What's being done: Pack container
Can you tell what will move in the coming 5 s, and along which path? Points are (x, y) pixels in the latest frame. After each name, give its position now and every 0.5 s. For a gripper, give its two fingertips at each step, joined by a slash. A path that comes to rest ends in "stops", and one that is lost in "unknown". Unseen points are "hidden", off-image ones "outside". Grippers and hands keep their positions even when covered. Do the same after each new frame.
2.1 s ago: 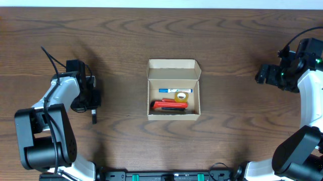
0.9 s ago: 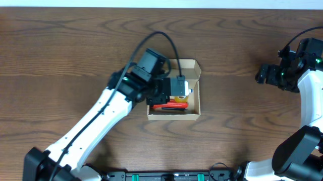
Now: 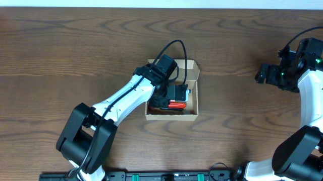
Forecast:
robot's left gripper: (166, 98)/(166, 102) (164, 88)/(167, 104) (130, 57)/(143, 67) (117, 64)/(117, 65) (127, 76)/(128, 76) (131, 77)/(131, 77) (133, 78)/(133, 78) (136, 76)/(136, 76) (136, 75)/(136, 75) (136, 75)/(136, 75) (146, 75)/(146, 75)
robot's right gripper: (258, 77)/(282, 83) (256, 75)/(280, 82) (257, 78)/(257, 78) (237, 77)/(237, 77) (216, 80)/(216, 80) (204, 82)/(204, 82) (195, 77)/(195, 77) (195, 73)/(195, 73) (194, 72)/(194, 72) (191, 76)/(191, 76) (185, 74)/(185, 74)

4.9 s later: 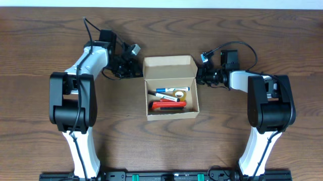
cardboard box with hinged lid: (171, 88) (170, 85) (170, 81) (171, 80) (171, 81) (172, 79) (171, 79) (171, 80) (171, 84) (170, 90) (170, 96)
robot's left gripper: (144, 75)/(144, 75) (147, 75)/(148, 75) (147, 76)/(147, 76) (147, 73)/(148, 73) (147, 74)/(148, 74) (148, 69)/(148, 69) (147, 71)/(147, 71) (145, 68)/(145, 68) (143, 62)/(143, 63) (148, 71)/(149, 71) (133, 80)/(134, 80)
robot's right gripper: (186, 75)/(186, 75) (183, 71)/(183, 71) (181, 70)/(181, 70) (183, 68)/(183, 68) (186, 65)/(186, 65) (188, 61)/(188, 61) (189, 60)/(189, 60) (191, 55)/(191, 55) (187, 58)/(187, 58) (185, 61)/(185, 61) (198, 60)/(198, 60)

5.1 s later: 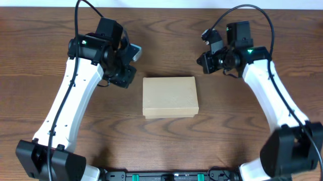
robot's left gripper: (125, 80)/(126, 80) (100, 75)/(100, 75) (110, 99)/(110, 99) (112, 98)/(113, 98) (116, 92)/(117, 92) (101, 61)/(123, 65) (96, 69)/(121, 72) (76, 105)/(105, 102) (71, 111)/(99, 107) stops
robot's right gripper: (197, 62)/(197, 62) (175, 86)/(175, 86) (170, 101)/(170, 101) (173, 109)/(173, 109) (170, 89)/(170, 89) (219, 50)/(243, 51) (247, 60)/(272, 65) (227, 104)/(251, 104) (224, 109)/(249, 108) stops

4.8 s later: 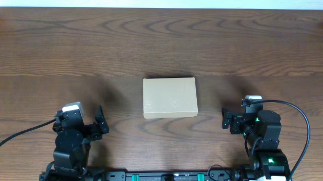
robot's left gripper: (71, 111)/(99, 107) (71, 111)/(99, 107) (71, 111)/(99, 107) (71, 111)/(99, 107) (71, 111)/(99, 107) (71, 111)/(99, 107) (72, 114)/(100, 109) (75, 117)/(102, 113) (69, 113)/(94, 105) (69, 113)/(94, 106) (77, 111)/(102, 107)
robot's right gripper: (224, 109)/(249, 108) (225, 108)/(251, 108) (223, 102)/(251, 97) (226, 102)/(254, 100) stops

